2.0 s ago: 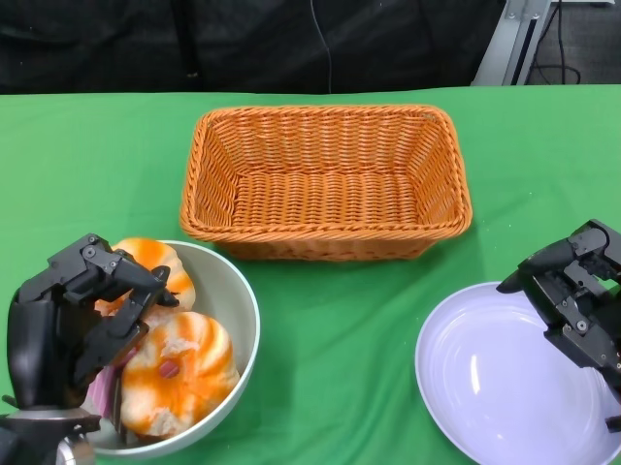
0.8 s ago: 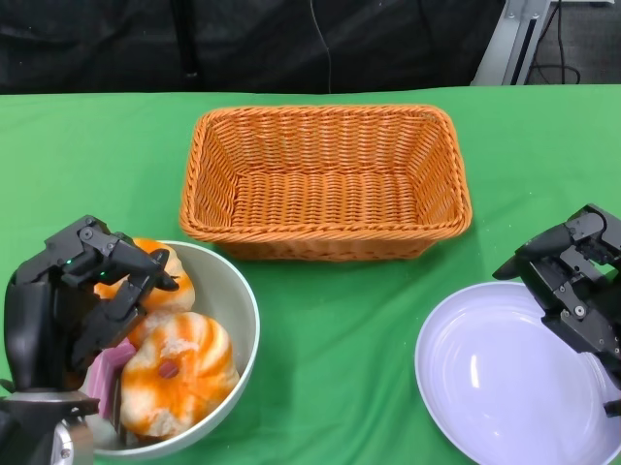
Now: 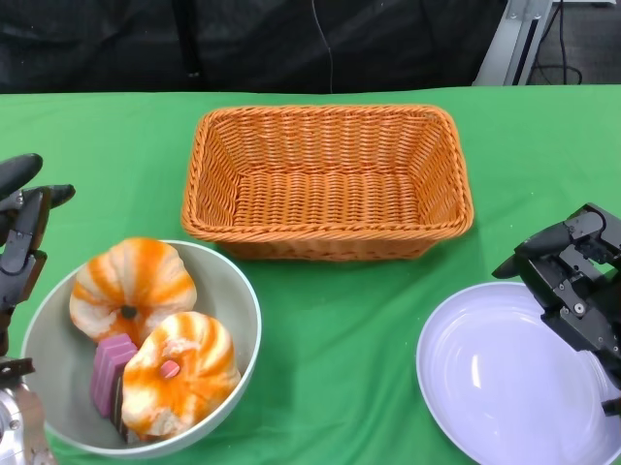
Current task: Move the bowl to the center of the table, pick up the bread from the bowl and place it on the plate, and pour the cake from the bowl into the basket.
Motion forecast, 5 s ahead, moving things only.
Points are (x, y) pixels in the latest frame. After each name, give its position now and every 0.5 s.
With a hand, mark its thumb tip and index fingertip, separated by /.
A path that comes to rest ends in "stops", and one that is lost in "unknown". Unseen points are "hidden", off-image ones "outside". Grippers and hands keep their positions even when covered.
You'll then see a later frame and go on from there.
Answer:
pale green bowl: (141, 350) (141, 350) (141, 350) (141, 350) (141, 350) (141, 350) (149, 350) (169, 351) (189, 351) (210, 352) (232, 353)
orange-striped ring bread: (132, 293) (132, 293) (132, 293) (132, 293) (132, 293) (132, 293) (140, 293) (159, 294) (178, 295) (197, 296) (219, 297)
orange-striped ring bread with torn patches: (180, 374) (180, 374) (180, 374) (180, 374) (180, 374) (180, 374) (188, 375) (208, 376) (228, 378) (248, 380) (269, 382)
pink layered cake slice: (115, 374) (115, 374) (115, 374) (115, 374) (115, 374) (115, 374) (122, 374) (141, 375) (160, 375) (179, 376) (199, 376)
brown striped cake slice: (130, 407) (130, 407) (130, 407) (130, 407) (130, 407) (130, 407) (138, 407) (156, 408) (175, 409) (194, 410) (213, 411)
left black robot hand: (47, 189)/(41, 159) (10, 198)/(1, 163) (24, 222)/(4, 203) (41, 242)/(13, 227) (61, 252)/(29, 228) (80, 263)/(46, 229) (101, 270)/(66, 230) (124, 271)/(92, 231) (147, 272)/(117, 231) (168, 270)/(138, 231) (183, 263)/(150, 230)

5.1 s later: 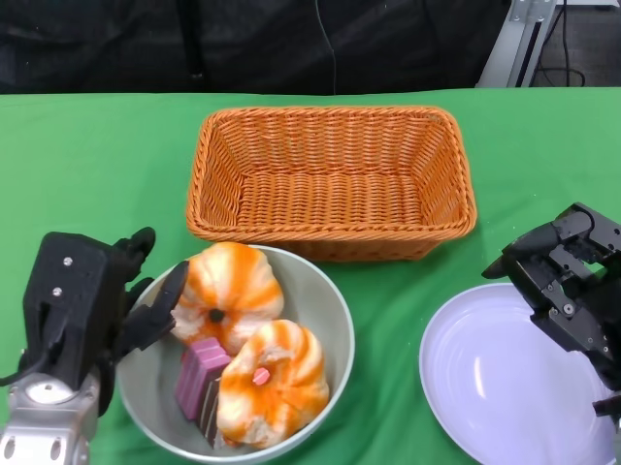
pale green bowl: (236, 354) (258, 355) (284, 355) (302, 355) stops
orange wicker basket: (331, 182) (332, 182) (341, 180) (355, 176) stops
orange-striped ring bread: (223, 297) (245, 297) (272, 297) (290, 297) stops
orange-striped ring bread with torn patches: (273, 383) (293, 385) (315, 388) (331, 390) (334, 391) stops
pink layered cake slice: (203, 376) (224, 375) (246, 373) (263, 373) stops
brown striped cake slice: (217, 411) (235, 410) (257, 409) (273, 409) stops
left black robot hand: (186, 262)/(152, 230) (205, 256)/(173, 230) (231, 250)/(195, 225) (251, 249)/(213, 223) (230, 237)/(187, 208) (200, 223)/(151, 189) (175, 220)/(129, 178) (157, 236)/(128, 178) (148, 246)/(156, 224) (148, 251)/(159, 234) (151, 253)/(161, 237)
right black robot hand: (504, 258)/(503, 252) (500, 259)/(498, 252) (501, 260)/(499, 253) (501, 261)/(499, 253) (501, 262)/(499, 253) (502, 263)/(500, 254) (504, 265)/(501, 253) (506, 267)/(501, 250) (502, 264)/(496, 227) (467, 256)/(451, 203) (421, 263)/(395, 201)

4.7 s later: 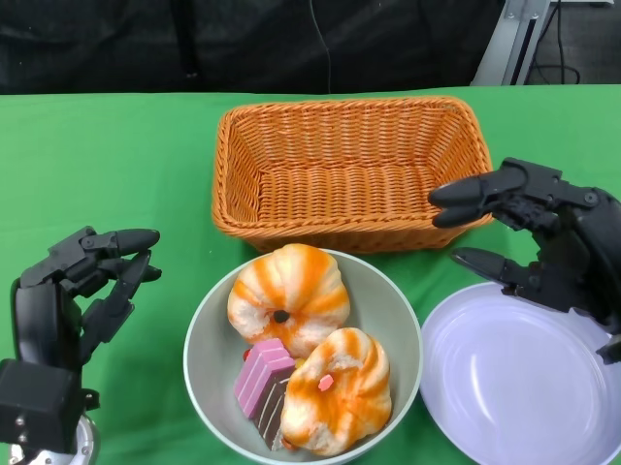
left black robot hand: (148, 252)/(159, 235) (153, 253)/(162, 238) (157, 255)/(166, 241) (160, 256)/(169, 243) (166, 257)/(174, 244) (171, 260)/(179, 248) (175, 258)/(180, 246) (180, 263)/(186, 250) (180, 268)/(188, 256) (171, 265)/(180, 252) (162, 261)/(172, 248)
right black robot hand: (450, 254)/(429, 198) (402, 270)/(372, 203) (354, 286)/(315, 208) (321, 300)/(277, 216) (299, 315)/(255, 234) (279, 323)/(235, 244) (269, 335)/(223, 255) (270, 334)/(223, 257) (277, 322)/(233, 247) (289, 314)/(247, 242) (299, 311)/(259, 242)

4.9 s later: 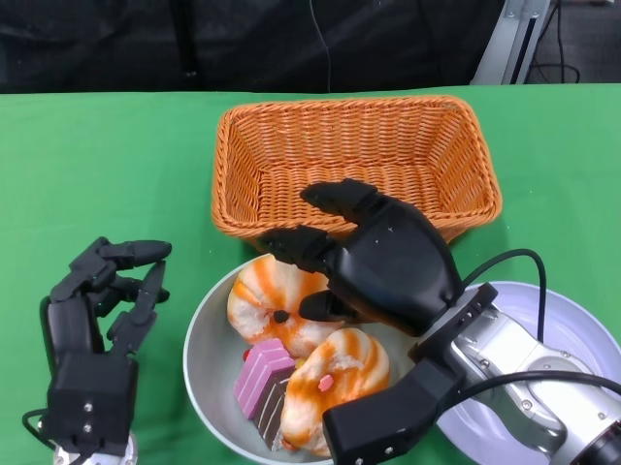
orange-striped ring bread: (289, 300) (289, 300) (288, 301) (288, 300) (288, 299) (289, 297) (289, 297) (288, 299) (290, 300) (292, 300) (298, 288)
orange-striped ring bread with torn patches: (336, 391) (335, 393) (333, 395) (331, 396) (326, 394) (321, 391) (320, 390) (322, 391) (324, 391) (326, 391) (332, 377)
pink layered cake slice: (265, 376) (265, 376) (265, 376) (264, 375) (260, 373) (257, 369) (255, 368) (256, 370) (257, 370) (258, 370) (265, 358)
brown striped cake slice: (277, 411) (277, 411) (277, 411) (275, 410) (272, 407) (268, 404) (267, 403) (268, 406) (269, 407) (270, 406) (277, 393)
left black robot hand: (162, 261)/(172, 248) (163, 261)/(172, 248) (157, 257)/(166, 244) (145, 250)/(152, 236) (144, 244)/(151, 231) (148, 242)/(155, 230) (149, 243)/(156, 230) (149, 247)/(156, 234) (151, 245)/(158, 232) (153, 249)/(160, 237) (153, 251)/(159, 238)
right black robot hand: (299, 309)/(259, 239) (300, 318)/(258, 252) (298, 326)/(257, 262) (294, 329)/(250, 264) (292, 329)/(244, 262) (292, 328)/(245, 261) (291, 325)/(245, 262) (289, 321)/(244, 266) (294, 321)/(247, 269) (296, 320)/(250, 270) (302, 306)/(257, 257)

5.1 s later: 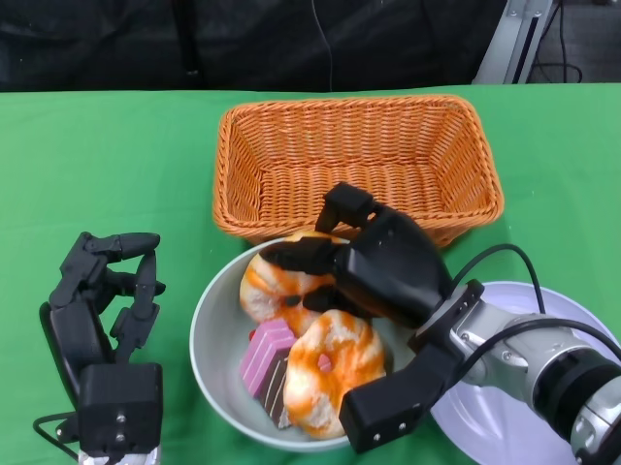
pale green bowl: (307, 344) (310, 330) stops
orange-striped ring bread: (300, 285) (310, 264) (309, 264) (295, 246) (303, 229) (328, 216) (366, 212) (428, 236) (477, 272) (502, 315) (507, 349)
orange-striped ring bread with torn patches: (334, 374) (332, 361) stops
left black robot hand: (152, 251)/(159, 238) (148, 252)/(155, 239) (148, 252)/(155, 240) (147, 252)/(154, 240) (146, 252)/(153, 240) (143, 252)/(150, 241) (139, 252)/(145, 241) (132, 251)/(139, 240) stops
right black robot hand: (303, 302)/(259, 254) (310, 281)/(272, 237) (309, 280)/(269, 236) (300, 265)/(260, 218) (308, 249)/(272, 199) (335, 235)/(306, 176) (376, 228)/(354, 160) (437, 244)/(424, 171) (487, 276)/(474, 203) (513, 315)/(495, 246) (516, 347)/(495, 283)

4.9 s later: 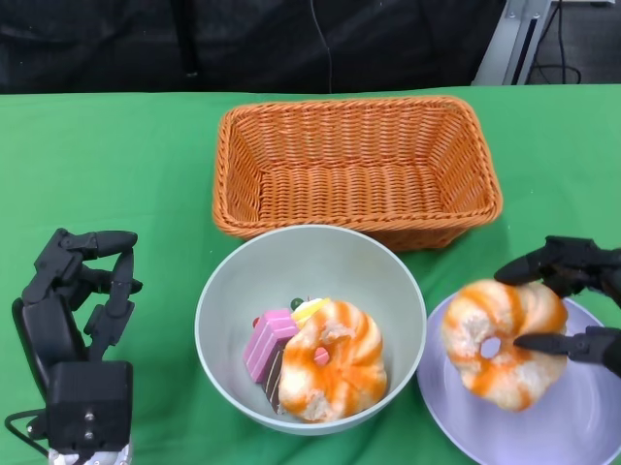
orange-striped ring bread: (505, 344) (516, 371) (519, 376) stops
left black robot hand: (130, 249)/(137, 237) (130, 248)/(136, 237) (132, 249)/(138, 237) (135, 250)/(141, 238) (136, 251)/(143, 240) (143, 249)/(149, 239) (151, 247)/(155, 237) (159, 245)/(161, 235) (163, 243)/(165, 233) (166, 245)/(168, 236) (168, 247)/(171, 238)
right black robot hand: (514, 342)/(494, 277) (521, 365)/(500, 307) (522, 362)/(504, 294) (522, 352)/(508, 269) (519, 310)/(507, 216) (475, 312)/(452, 222) (430, 317)/(397, 233) (385, 323)/(342, 244) (380, 339)/(340, 264) (367, 340)/(328, 267) (353, 331)/(312, 257)

